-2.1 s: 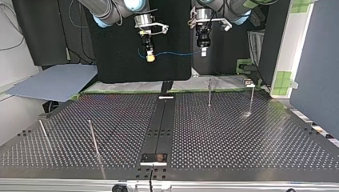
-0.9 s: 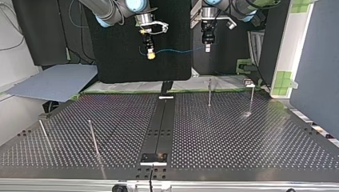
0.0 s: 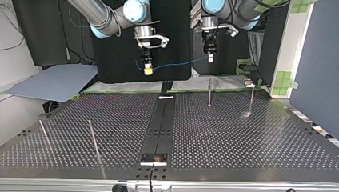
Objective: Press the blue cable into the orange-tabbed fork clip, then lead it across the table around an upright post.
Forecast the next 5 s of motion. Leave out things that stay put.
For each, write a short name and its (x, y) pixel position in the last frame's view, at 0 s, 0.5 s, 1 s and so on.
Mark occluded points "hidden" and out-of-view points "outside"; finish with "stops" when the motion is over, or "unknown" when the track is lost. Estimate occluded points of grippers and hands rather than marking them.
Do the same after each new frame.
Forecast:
blue cable: (178, 64) (185, 71) (194, 79) (203, 80) (203, 81) (201, 80) (198, 80) (195, 80) stops
robot's left gripper: (211, 61) (216, 63) (219, 65) (223, 68) (225, 68) (222, 68) (223, 75) (225, 78) (226, 82) (226, 83) (226, 88)
robot's right gripper: (149, 71) (151, 80) (167, 80) (183, 74) (181, 72) (176, 76) (170, 76) (165, 79) (162, 81) stops

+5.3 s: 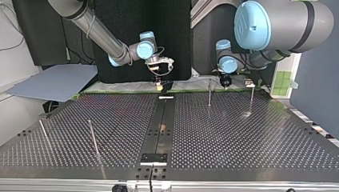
blue cable: (193, 81) (191, 84) (189, 88) (188, 88) (188, 88) (187, 89) stops
robot's left gripper: (227, 89) (226, 93) (227, 95) (226, 93) (223, 90) (221, 90) (222, 90) (222, 90) (222, 89) (221, 86) (219, 76)
robot's right gripper: (160, 86) (156, 90) (151, 92) (151, 92) (151, 91) (150, 91) (149, 90) stops

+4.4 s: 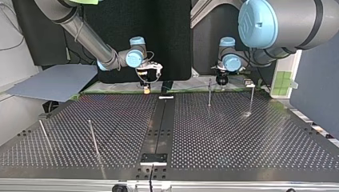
robot's left gripper: (221, 88) (219, 77) (220, 76) (220, 72) (220, 66) (215, 69) (209, 76) (206, 77) (203, 80) (202, 82) (202, 86)

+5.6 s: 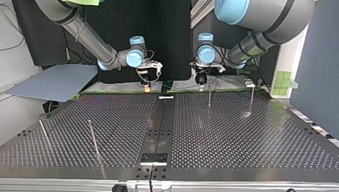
blue cable: (184, 88) (181, 92) (177, 96) (171, 101) (165, 108) (161, 113) (158, 117) (148, 122) (142, 122) (138, 121) (136, 119)
robot's right gripper: (148, 88) (145, 92) (138, 102) (128, 112) (116, 124) (112, 130) (106, 139) (85, 147) (72, 145) (63, 138) (65, 130)

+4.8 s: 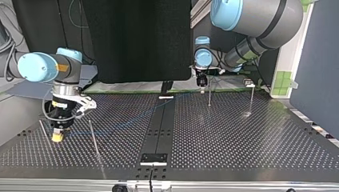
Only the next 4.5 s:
blue cable: (136, 120) (135, 119) (133, 118) (132, 118) (131, 119) (131, 121) (131, 125) (131, 125) (131, 125) (131, 122)
robot's left gripper: (202, 90) (202, 90) (202, 90) (202, 90) (202, 90) (199, 91) (196, 94) (193, 95) (193, 95) (199, 92)
robot's right gripper: (60, 135) (73, 123) (86, 110) (92, 104) (96, 101) stops

